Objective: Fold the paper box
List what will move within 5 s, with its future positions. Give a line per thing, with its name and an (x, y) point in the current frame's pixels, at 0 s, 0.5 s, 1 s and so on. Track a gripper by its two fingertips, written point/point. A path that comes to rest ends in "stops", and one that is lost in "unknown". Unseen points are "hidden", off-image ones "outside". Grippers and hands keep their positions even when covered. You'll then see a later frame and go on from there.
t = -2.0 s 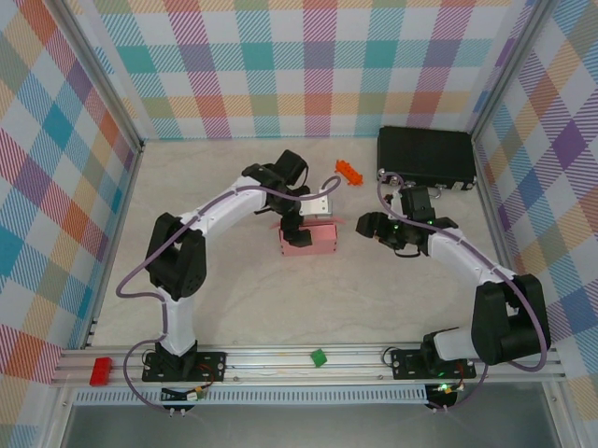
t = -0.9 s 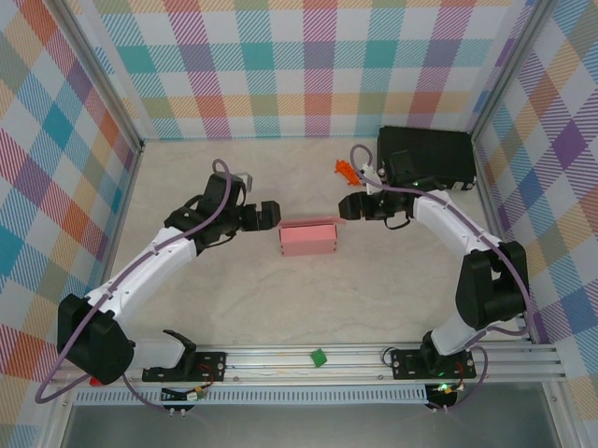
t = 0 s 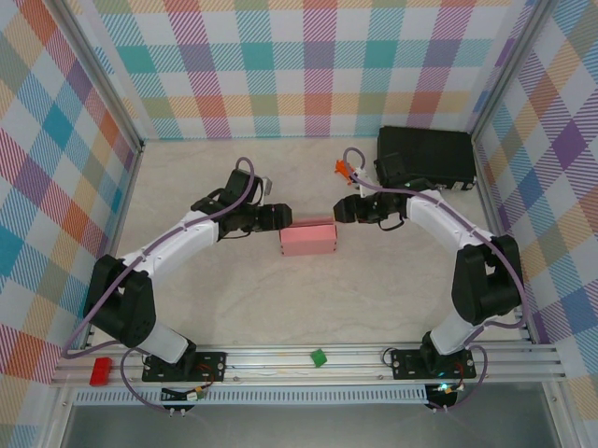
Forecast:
robot's left gripper: (267, 221)/(288, 219) (271, 222)/(290, 219) (271, 223)/(291, 220) (265, 224)/(285, 222) (267, 228)/(287, 230) (276, 229)/(290, 229) (280, 226)/(292, 226) (282, 229)/(291, 228) (276, 230)/(289, 230) (266, 224)/(282, 225) (285, 256)/(298, 259)

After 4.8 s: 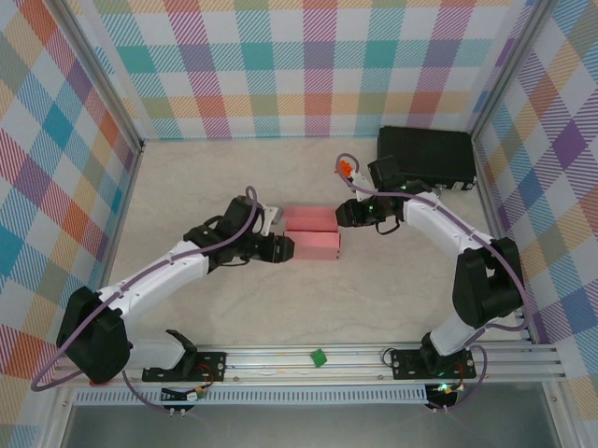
robot's left gripper: (278, 247)/(292, 249) (291, 257)/(304, 259) (295, 254)/(308, 255) (293, 252)/(305, 252) (290, 253)/(303, 252) (286, 249)/(299, 248) (285, 249)/(299, 248) (283, 250)/(297, 249) (282, 250)/(296, 249) (280, 247)/(295, 247) (268, 237)/(285, 236)
robot's right gripper: (337, 220)/(345, 219) (340, 220)/(345, 219) (343, 221)/(344, 221) (343, 226)/(343, 225) (337, 232)/(337, 232) (329, 243)/(330, 243) (324, 247)/(325, 247) (324, 249)/(325, 248) (322, 247)/(333, 241) (339, 219)/(359, 212) (347, 219)/(364, 218)

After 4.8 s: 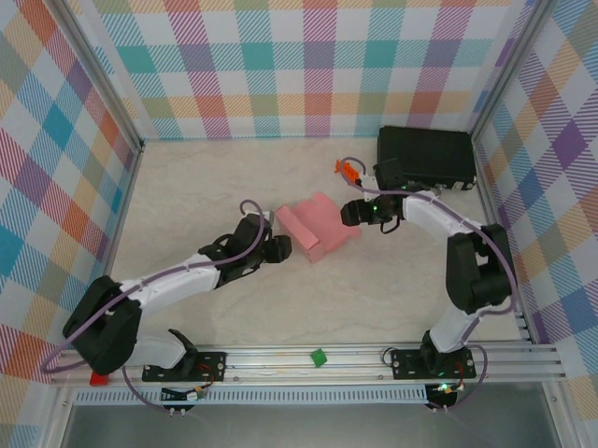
pink paper box: (317, 225) (317, 225) (316, 227) (314, 230) (314, 231) (322, 231) (323, 231) (324, 230) (308, 231) (303, 232) (303, 232)
robot's left gripper: (272, 244)/(287, 243) (282, 213)/(302, 215) (302, 216)/(308, 216) (284, 235)/(291, 236) (276, 257)/(282, 257) (289, 252)/(296, 251) (265, 212)/(279, 209) (267, 232)/(272, 231) (275, 254)/(280, 254) (251, 244)/(262, 242) (251, 222)/(270, 222)
robot's right gripper: (346, 218)/(365, 216) (349, 219)/(366, 220) (355, 219)/(373, 220) (356, 213)/(374, 214) (355, 217)/(373, 218) (360, 206)/(377, 207) (383, 235)/(394, 239) (353, 266)/(359, 268) (336, 240)/(341, 242) (350, 228)/(360, 229) (333, 214)/(346, 209)

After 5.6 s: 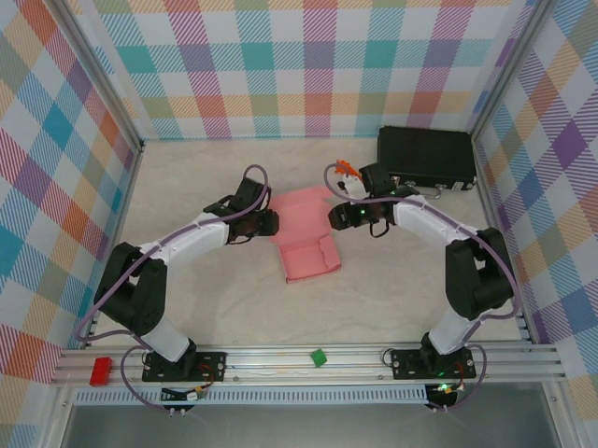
pink paper box: (304, 232) (302, 235) (303, 235) (304, 235) (305, 234) (305, 233) (305, 232) (307, 229) (310, 226) (311, 221) (311, 219)
robot's left gripper: (265, 223)/(273, 223) (271, 222)/(272, 222) (271, 221)/(273, 221) (272, 221)/(274, 221) (273, 221)/(274, 221) (273, 221)/(274, 221) (272, 221)/(274, 221) (275, 218)/(277, 218) (279, 213)/(280, 213) (283, 207)/(284, 207) (286, 203)/(287, 203)
robot's right gripper: (333, 220)/(347, 215) (329, 242)/(340, 240) (324, 252)/(335, 251) (327, 252)/(333, 251) (328, 250)/(333, 250) (330, 249)/(333, 248) (329, 248)/(331, 247) (329, 252)/(338, 250) (324, 248)/(337, 245) (338, 222)/(358, 221) (342, 213)/(356, 210)

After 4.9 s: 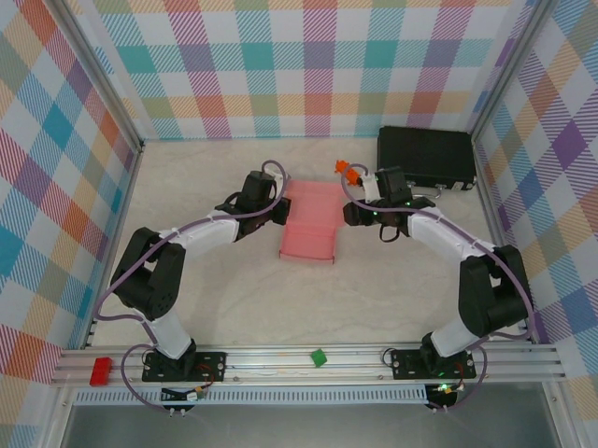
pink paper box: (311, 219) (311, 218) (311, 216) (310, 221) (308, 227) (309, 234) (309, 241) stops
robot's left gripper: (286, 203)/(287, 204) (287, 202)/(287, 202) (285, 203)/(287, 203) (283, 207)/(290, 208) (283, 212)/(291, 214) (283, 219)/(291, 221) (283, 230)/(289, 231) (284, 232)/(292, 233) stops
robot's right gripper: (346, 213)/(362, 210) (342, 213)/(345, 212) (340, 212)/(340, 212) (335, 217)/(336, 217) (333, 224)/(334, 224) (333, 233)/(334, 233) (333, 242)/(333, 242) stops

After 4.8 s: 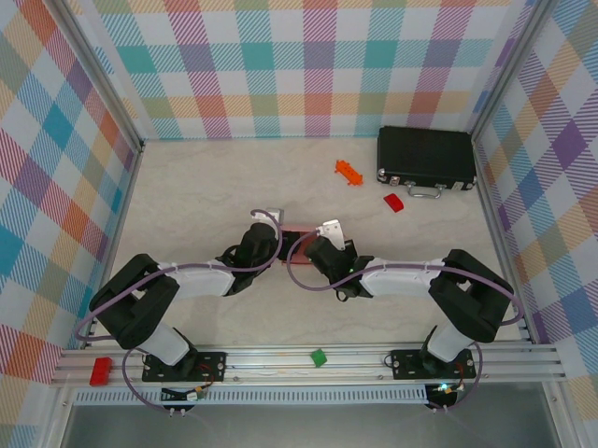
robot's left gripper: (285, 232)/(297, 233) (282, 232)/(296, 233) (279, 238)/(293, 237) (283, 238)/(293, 237) (280, 243)/(292, 242) (277, 245)/(290, 245) (276, 247)/(288, 248) (276, 247)/(288, 248) (277, 247)/(288, 248) (273, 249)/(286, 249) (267, 253)/(282, 254)
robot's right gripper: (333, 245)/(334, 244) (332, 244)/(333, 244) (331, 244)/(332, 243) (331, 245)/(331, 245) (330, 247)/(331, 246) (331, 251)/(333, 250) (328, 252)/(335, 250) (325, 256)/(335, 253) (322, 260)/(335, 255) (319, 262)/(336, 256) (317, 265)/(339, 256)

